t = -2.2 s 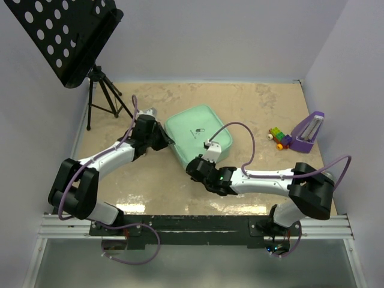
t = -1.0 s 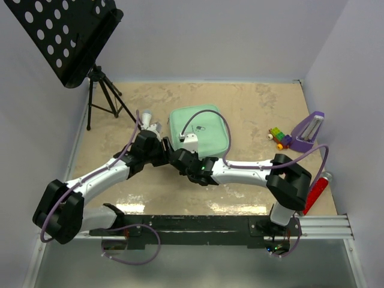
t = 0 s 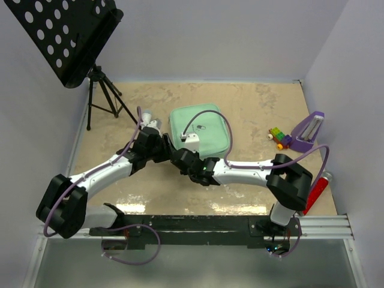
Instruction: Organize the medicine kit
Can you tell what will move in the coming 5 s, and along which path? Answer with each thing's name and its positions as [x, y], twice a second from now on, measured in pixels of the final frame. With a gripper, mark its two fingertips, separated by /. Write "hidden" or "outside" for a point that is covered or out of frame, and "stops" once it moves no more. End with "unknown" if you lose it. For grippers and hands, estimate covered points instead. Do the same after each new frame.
robot's left gripper: [169, 155]/[178, 153] [174, 149]/[177, 148] [178, 146]/[181, 146] [175, 141]/[178, 140] [174, 135]/[176, 134] [149, 143]/[162, 136] [162, 151]/[177, 145] [166, 148]/[179, 143] [170, 146]/[180, 142] [172, 143]/[183, 139] [168, 131]/[182, 128]
robot's right gripper: [184, 163]/[184, 163] [186, 163]/[186, 163] [205, 161]/[205, 161] [221, 159]/[221, 159] [218, 159]/[218, 159] [191, 162]/[191, 162] [180, 163]/[181, 163] [188, 165]/[188, 165] [198, 165]/[198, 165] [203, 162]/[203, 162] [186, 161]/[186, 161]

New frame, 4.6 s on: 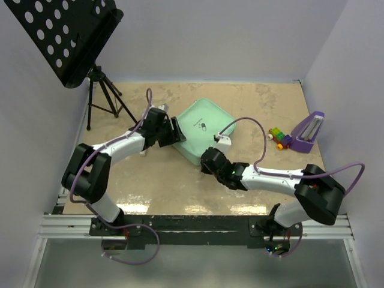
robot's left gripper: [172, 141]/[183, 138] [166, 132]/[181, 129] [168, 147]/[181, 143] [173, 144]/[181, 142] [173, 143]/[181, 141] [169, 135]/[180, 132] [151, 146]/[166, 141] [156, 162]/[170, 155] [162, 159]/[175, 150] [163, 154]/[175, 144] [169, 152]/[177, 147]
robot's right gripper: [202, 162]/[202, 162] [184, 161]/[184, 161] [182, 161]/[182, 161] [193, 159]/[193, 159] [220, 152]/[220, 152] [216, 155]/[217, 155] [188, 157]/[188, 157] stops

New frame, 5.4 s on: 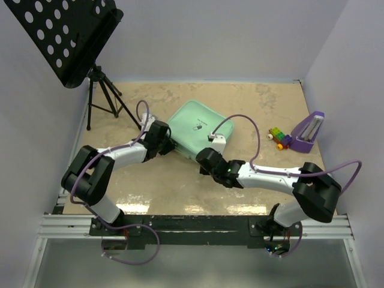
mint green zippered medicine case: [199, 131] [209, 128] [206, 127] [204, 125] [204, 125] [204, 125] [203, 126] [202, 127] [200, 127] [198, 125] [202, 124]
robot's left gripper: [172, 146]/[174, 145] [181, 139]/[181, 139] [168, 140]/[179, 136] [167, 145]/[180, 139] [172, 144]/[178, 140] [177, 139]/[177, 139] [175, 138]/[175, 138] [174, 135]/[174, 135] [158, 135]/[172, 129] [160, 138]/[175, 131] [164, 136]/[178, 130]
robot's right gripper: [203, 163]/[203, 163] [215, 157]/[215, 158] [209, 159]/[209, 159] [196, 158]/[196, 158] [195, 158]/[195, 158] [198, 158]/[198, 158] [213, 154]/[214, 154] [233, 145]/[233, 145] [219, 154]/[219, 154] [195, 157]/[195, 157] [197, 158]/[197, 158]

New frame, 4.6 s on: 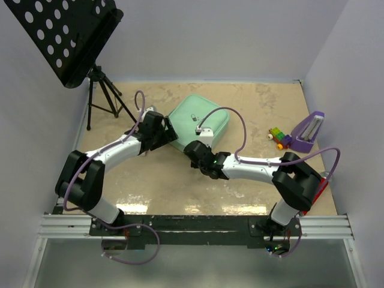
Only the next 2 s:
mint green zippered medicine case: [197, 124] [203, 124] [207, 126] [204, 126] [201, 127]
robot's left gripper: [161, 143]/[176, 136] [166, 134]/[178, 128] [171, 131]/[181, 127] [163, 133]/[178, 126] [147, 131]/[166, 126]
robot's right gripper: [195, 158]/[195, 158] [199, 158]/[199, 158] [212, 156]/[212, 156] [212, 154]/[224, 157] [215, 138]/[234, 141]

